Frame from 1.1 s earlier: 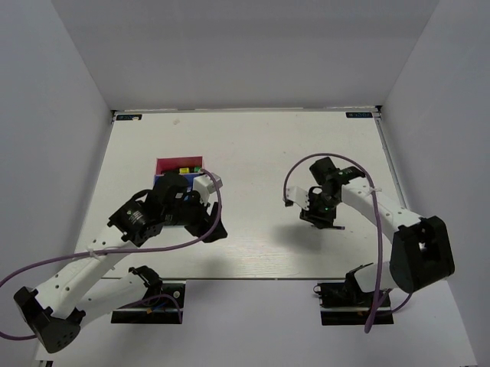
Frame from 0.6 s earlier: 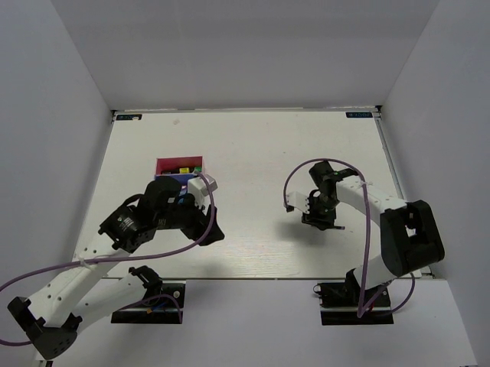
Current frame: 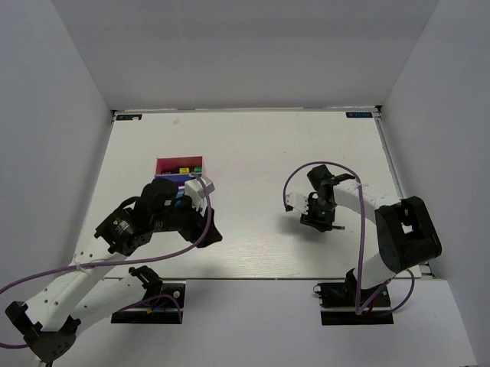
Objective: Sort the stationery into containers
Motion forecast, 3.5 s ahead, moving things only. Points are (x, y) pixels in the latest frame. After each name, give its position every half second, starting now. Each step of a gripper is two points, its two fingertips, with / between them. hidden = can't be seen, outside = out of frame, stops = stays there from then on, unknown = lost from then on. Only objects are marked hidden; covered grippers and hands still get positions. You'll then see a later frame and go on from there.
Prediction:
thin dark pen: (328, 226) (320, 229) (272, 199) (210, 176) hidden hidden hidden hidden
robot's left gripper: (209, 225)/(222, 237) (205, 227)/(218, 239) (204, 218)/(217, 231) (208, 216)/(218, 230) (209, 215)/(219, 229) (207, 218)/(217, 232) (208, 220)/(208, 220) (204, 218)/(223, 230)
robot's right gripper: (321, 230)/(322, 220) (321, 225)/(321, 225) (276, 198)/(276, 198) (202, 175)/(202, 175) (170, 184)/(170, 184) (175, 206)/(175, 198) (182, 174)/(182, 174) (277, 189)/(295, 171)

